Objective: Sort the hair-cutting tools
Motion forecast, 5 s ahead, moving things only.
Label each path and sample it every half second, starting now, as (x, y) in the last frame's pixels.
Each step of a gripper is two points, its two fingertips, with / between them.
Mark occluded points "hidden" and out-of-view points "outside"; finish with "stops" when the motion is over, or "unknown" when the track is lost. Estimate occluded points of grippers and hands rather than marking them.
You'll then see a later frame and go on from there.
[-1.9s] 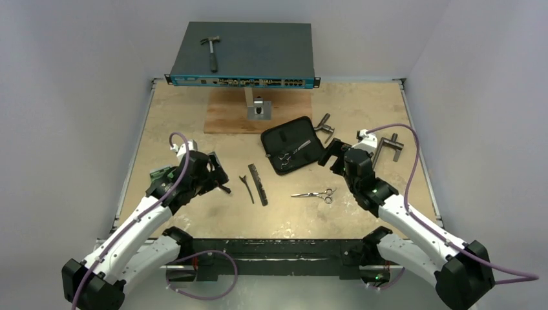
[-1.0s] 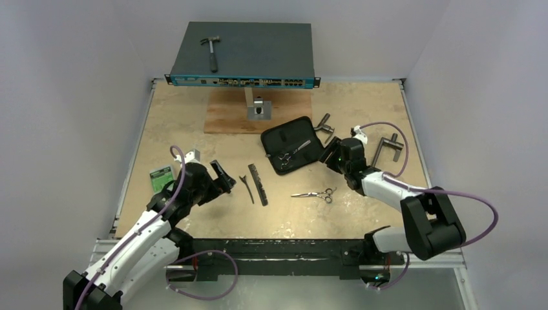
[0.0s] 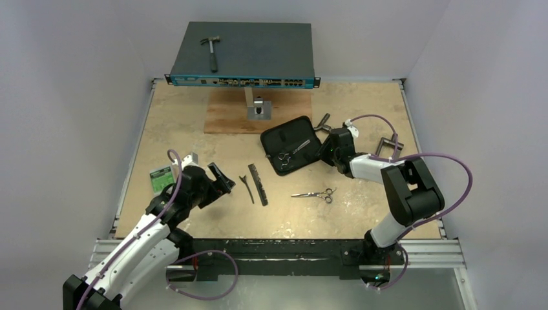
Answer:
black open tool case: (292, 146) (292, 146) (292, 147) (292, 151) (293, 154) (294, 158) stops
silver scissors: (294, 153) (294, 153) (294, 155) (293, 159) (293, 162) (294, 166) stops
robot's left gripper: (216, 195)/(233, 183) (216, 196)/(234, 185) (217, 196)/(234, 185) (217, 197)/(235, 186) (218, 198)/(235, 187) (221, 197)/(238, 186) (226, 196)/(243, 185) (227, 199)/(244, 189) (224, 199)/(240, 190) (231, 175)/(241, 170) (236, 181)/(246, 177)
robot's right gripper: (317, 152)/(322, 155) (317, 152)/(326, 158) (321, 155)/(325, 157) (323, 158)/(324, 158) (315, 169)/(317, 169) (321, 174)/(324, 175) (318, 177)/(329, 179) (305, 194)/(320, 194) (298, 188)/(312, 187) (297, 181)/(310, 181) (299, 180)/(312, 180)

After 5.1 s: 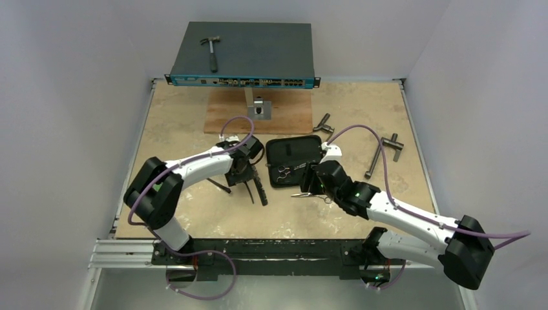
black open tool case: (295, 161) (295, 161) (296, 161) (296, 161) (291, 163) (283, 166) stops
silver scissors: (295, 170) (295, 170) (295, 170) (295, 170) (290, 172) (282, 175) stops
robot's left gripper: (236, 183)/(246, 180) (242, 181)/(244, 180) (237, 180)/(238, 180) (241, 175)/(242, 175) (242, 181)/(244, 181) (250, 188)/(251, 188) (260, 182)/(261, 182) (289, 156)/(290, 157) (303, 144)/(303, 145) (299, 143)/(299, 145) (299, 148)/(299, 149)
robot's right gripper: (300, 180)/(313, 180) (304, 179)/(317, 179) (322, 165)/(335, 169) (317, 155)/(329, 160) (311, 154)/(323, 156) (299, 169)/(311, 169) (300, 157)/(312, 157) (311, 170)/(322, 172) (317, 170)/(326, 173) (309, 172)/(318, 175) (305, 171)/(312, 173)

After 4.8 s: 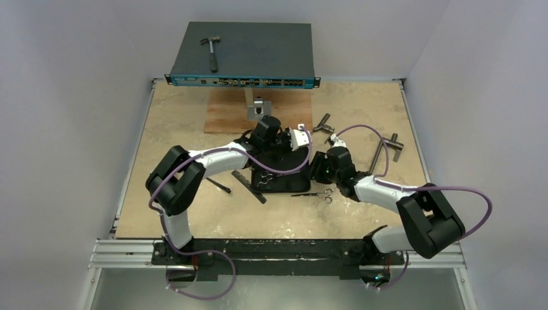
robot's left gripper: (298, 147)/(298, 148) (303, 144)/(303, 145) (302, 146)/(302, 147) (296, 140)/(303, 163) (256, 137)/(280, 148) (230, 180)/(253, 177) (238, 182)/(259, 180) (241, 185)/(261, 184) (237, 185)/(257, 182) (232, 192)/(252, 189) (232, 196)/(251, 193)
robot's right gripper: (305, 172)/(313, 173) (306, 172)/(311, 173) (306, 165)/(315, 167) (310, 164)/(320, 166) (309, 167)/(320, 170) (303, 151)/(312, 154) (306, 161)/(313, 163) (303, 181)/(310, 182) (299, 162)/(307, 161) (292, 181)/(298, 178) (293, 181)/(298, 178)

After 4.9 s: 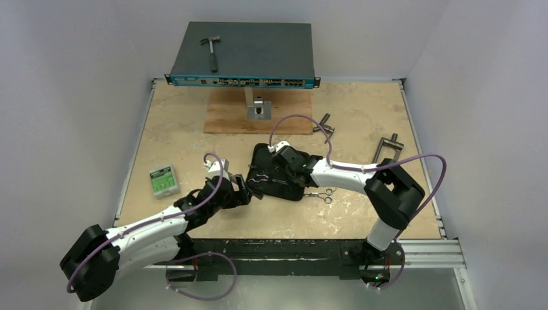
robot's left gripper: (232, 195)/(251, 193) (233, 196)/(252, 193) (235, 196)/(254, 193) (237, 196)/(256, 193) (239, 197)/(258, 195) (243, 190)/(258, 185) (243, 191)/(258, 185) (246, 189)/(260, 184) stops
robot's right gripper: (293, 181)/(298, 178) (297, 177)/(299, 176) (292, 168)/(294, 166) (302, 170)/(303, 168) (299, 167)/(299, 165) (299, 168)/(300, 166) (296, 166)/(297, 164) (289, 163)/(290, 161) (285, 160)/(286, 158) (283, 159)/(289, 149) (290, 165)/(300, 161)

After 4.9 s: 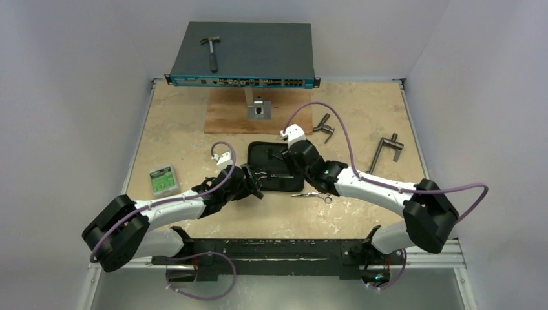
black forked hair clip: (281, 158) (282, 158) (283, 158) (283, 158) (282, 154) (279, 150) (279, 150) (278, 150) (277, 149) stops
robot's left gripper: (246, 188)/(260, 183) (247, 178)/(261, 172) (240, 176)/(254, 170) (248, 176)/(262, 170) (250, 180)/(264, 174) (251, 179)/(264, 174) (251, 179)/(264, 174) (248, 176)/(262, 170) (252, 174)/(265, 169) stops
robot's right gripper: (290, 161)/(300, 155) (293, 161)/(303, 161) (288, 161)/(298, 162) (288, 164)/(297, 165) (286, 157)/(292, 158) (286, 146)/(290, 147) (285, 143)/(292, 143) (286, 146)/(294, 146) (284, 150)/(292, 150) (284, 147)/(289, 147) (282, 145)/(286, 144)

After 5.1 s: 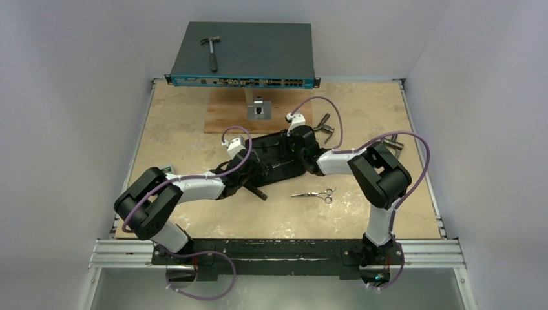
silver scissors: (274, 167) (273, 166) (272, 166) (272, 166) (272, 166) (272, 166) (272, 166) (272, 166) (270, 165) (280, 169) (287, 173)
black slim hair clip: hidden hidden hidden (218, 185) (218, 185) (218, 186) (215, 188) (213, 184) (210, 183) (225, 182) (235, 182)
robot's left gripper: (256, 173)/(266, 168) (251, 176)/(265, 170) (222, 183)/(239, 173) (206, 200)/(222, 187) (213, 195)/(227, 181) (217, 197)/(225, 189) (218, 193)/(220, 191) (218, 194)/(221, 192) (214, 195)/(216, 194) (218, 194)/(220, 193) (242, 199)/(245, 199)
robot's right gripper: (278, 146)/(283, 145) (279, 141)/(288, 139) (298, 160)/(308, 161) (297, 162)/(306, 163) (295, 162)/(304, 162) (294, 160)/(303, 161) (294, 160)/(303, 161) (287, 169)/(297, 171) (284, 170)/(293, 174) (301, 169)/(302, 170) (317, 174)/(318, 174)

